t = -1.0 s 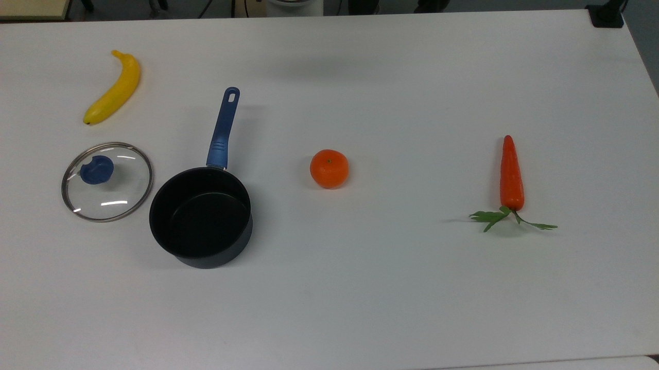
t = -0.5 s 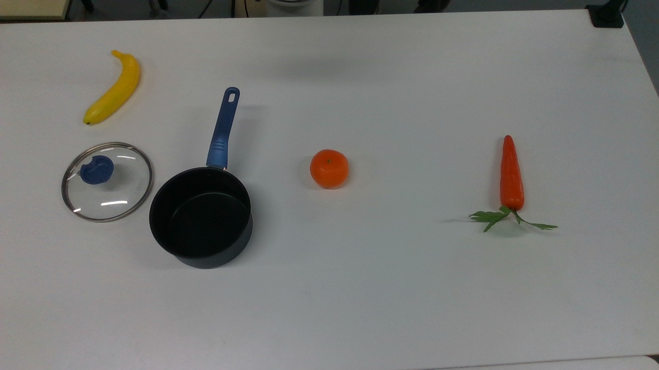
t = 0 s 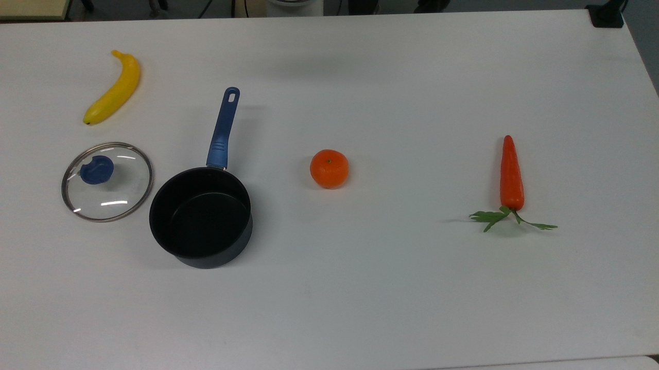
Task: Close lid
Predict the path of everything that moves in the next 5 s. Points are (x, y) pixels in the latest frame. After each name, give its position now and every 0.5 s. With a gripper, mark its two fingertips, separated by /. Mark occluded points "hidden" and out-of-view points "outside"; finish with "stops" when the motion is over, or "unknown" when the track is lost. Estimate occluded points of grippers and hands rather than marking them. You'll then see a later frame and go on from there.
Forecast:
glass lid with blue knob: (107, 182) (107, 182) (107, 182) (107, 182) (107, 182) (107, 182) (107, 182) (107, 182) (107, 182) (105, 180) (92, 174)
gripper: outside outside/(198, 3) (45, 30)/(83, 53) (42, 99)/(71, 124) (56, 128)/(86, 152) (63, 143)/(91, 167) (74, 152)/(103, 176) (81, 155)/(109, 180) (86, 159)/(111, 181) (90, 164)/(107, 180) (78, 161)/(94, 178)

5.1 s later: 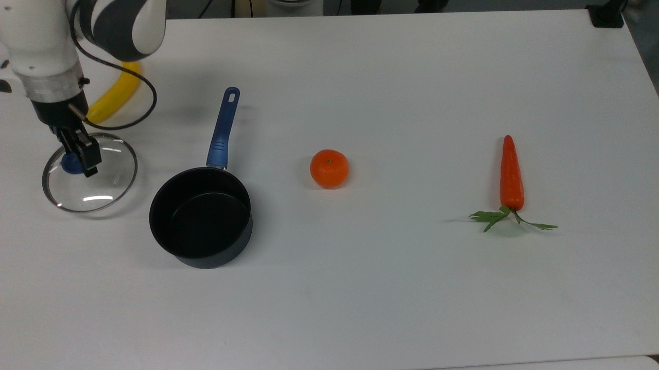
glass lid with blue knob: (90, 173) (100, 157) (140, 166) (185, 181) (204, 199) (201, 207) (201, 211) stops
gripper: (75, 155)/(91, 172) (66, 133)/(82, 151) (125, 149)/(147, 165) (168, 163)/(194, 178) (188, 183)/(213, 198) (186, 191)/(210, 207) (184, 192)/(208, 209) (185, 196)/(208, 213) (178, 190)/(215, 216) (169, 141)/(210, 169) (223, 45)/(276, 62)

